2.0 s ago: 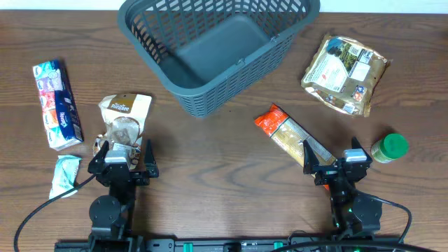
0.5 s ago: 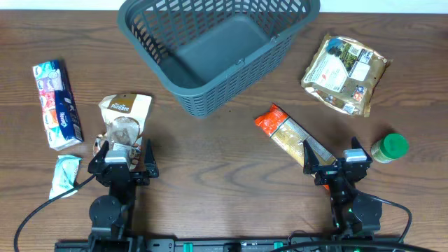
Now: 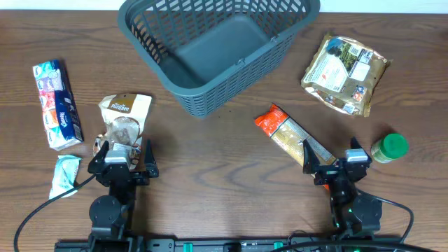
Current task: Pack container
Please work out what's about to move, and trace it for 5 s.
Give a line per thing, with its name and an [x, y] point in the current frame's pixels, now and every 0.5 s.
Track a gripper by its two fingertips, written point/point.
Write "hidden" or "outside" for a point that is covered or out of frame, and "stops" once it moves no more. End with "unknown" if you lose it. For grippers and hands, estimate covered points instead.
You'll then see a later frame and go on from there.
grey plastic basket: [218, 46] [218, 46] [218, 46] [218, 46] [218, 46] [218, 46] [218, 46] [218, 46] [225, 44] [233, 42] [239, 41]
robot's left gripper: [109, 142]/[148, 141] [105, 133]/[144, 130] [88, 98]/[135, 94] [104, 101]/[112, 100] [161, 88]/[162, 88] [199, 106]/[200, 106] [210, 108]/[211, 109] [216, 110]/[217, 110] [202, 101]/[202, 101] [177, 88]/[178, 88] [168, 83]/[168, 83]
robot's right gripper: [309, 142]/[346, 139] [308, 137]/[341, 135] [313, 99]/[352, 99] [338, 44]/[338, 44] [322, 4]/[322, 4] [290, 6]/[290, 6] [285, 8]/[285, 8] [281, 18]/[281, 18] [278, 28]/[278, 28] [269, 46]/[269, 46] [266, 53]/[266, 53]

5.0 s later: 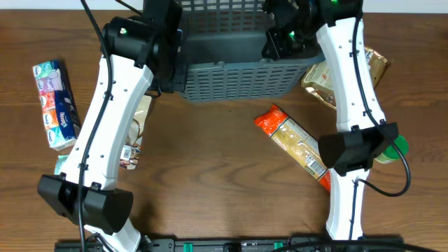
grey plastic basket: [239, 41] [239, 41] [239, 41] [239, 41] [237, 41] [235, 41] [217, 41] [211, 41] stops
robot's left gripper: [168, 83]/[168, 83] [150, 79]/[166, 82] [98, 82]/[133, 84] [92, 87]/[128, 88] [92, 87]/[128, 88] [92, 87]/[128, 88] [92, 89]/[128, 89] [92, 89]/[128, 89] [89, 89]/[131, 89] stops
robot's right gripper: [266, 53]/[266, 53] [262, 28]/[273, 23] outside [371, 0]/[371, 0] [325, 17]/[325, 17] [318, 18]/[318, 18] [300, 20]/[300, 20] [295, 21]/[295, 21] [294, 25]/[314, 25] [361, 22]/[396, 37] [428, 37]/outside

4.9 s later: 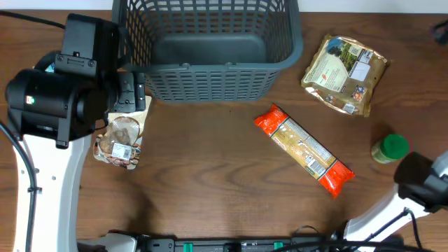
gold foil bag: [344, 75] [344, 75] [344, 75] [343, 74] [342, 73] [335, 74] stops
robot's left gripper: [87, 89]/[132, 89] [87, 89]/[132, 89] [87, 89]/[132, 90] [87, 91]/[132, 91] [87, 92]/[132, 93] [87, 93]/[132, 94] [86, 95]/[132, 96] [86, 99]/[131, 100] stops
robot's right gripper: [436, 31]/outside [379, 58]/[402, 79] [353, 70]/[375, 87] [353, 76]/[376, 92] [353, 82]/[359, 87] [350, 84]/[350, 84] [427, 7]/[427, 7] [406, 37]/[406, 37] [406, 40]/[406, 40] [407, 42]/[407, 42] [408, 43]/[408, 43]

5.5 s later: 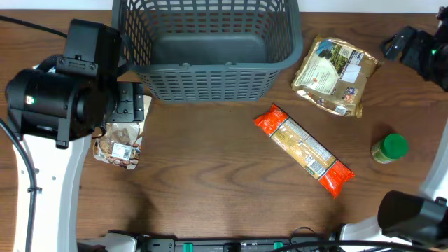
gold foil bag: [335, 76] [335, 76] [334, 76] [332, 75] [330, 74] [328, 73] [329, 72] [329, 74] [343, 62] [358, 15] [266, 9]
robot's right gripper: [386, 46]/[422, 66] [355, 62]/[384, 79] [339, 58]/[368, 73] [340, 61]/[369, 75] [331, 71]/[357, 86] [329, 70]/[352, 85] [339, 74]/[339, 75] [340, 74]/[340, 74] [362, 59]/[363, 59] outside outside

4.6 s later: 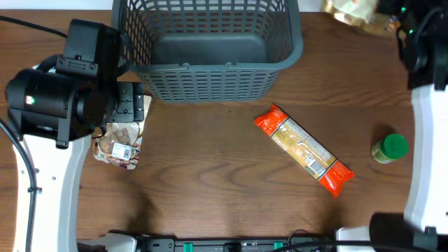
gold foil bag: [361, 6] [242, 10] [214, 38] [223, 48] stops
robot's left gripper: [85, 101]/[130, 102] [85, 101]/[130, 102] [85, 101]/[130, 102] [85, 101]/[130, 102] [85, 101]/[130, 102] [85, 101]/[130, 102] [69, 108]/[117, 105] [37, 138]/[91, 127] [47, 139]/[100, 130] stops
robot's right gripper: outside outside [226, 37]/[226, 37] [216, 61]/[238, 38] [281, 17]/outside [327, 71]/[369, 56] [327, 148]/[367, 136] [312, 150]/[342, 132] [297, 145]/[321, 128] [291, 151]/[312, 135] [293, 150]/[311, 136]

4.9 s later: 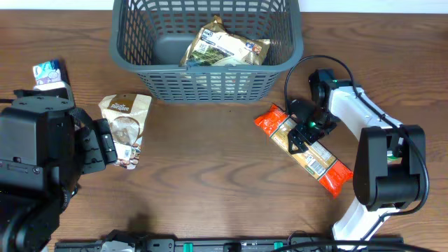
orange-ended spaghetti packet: [304, 150] [304, 149] [306, 147] [315, 131] [342, 70] [316, 17] [227, 14] [213, 56] [204, 78] stops
robot's right gripper: [293, 150]/[312, 136] [292, 150]/[312, 135] [302, 141]/[303, 140] [309, 127]/[310, 127] [354, 60]/[354, 60] outside [220, 3]/[220, 3] [211, 61]/[213, 57] [204, 54]/[220, 24] [393, 24]/[440, 45] [413, 83]/[444, 115]

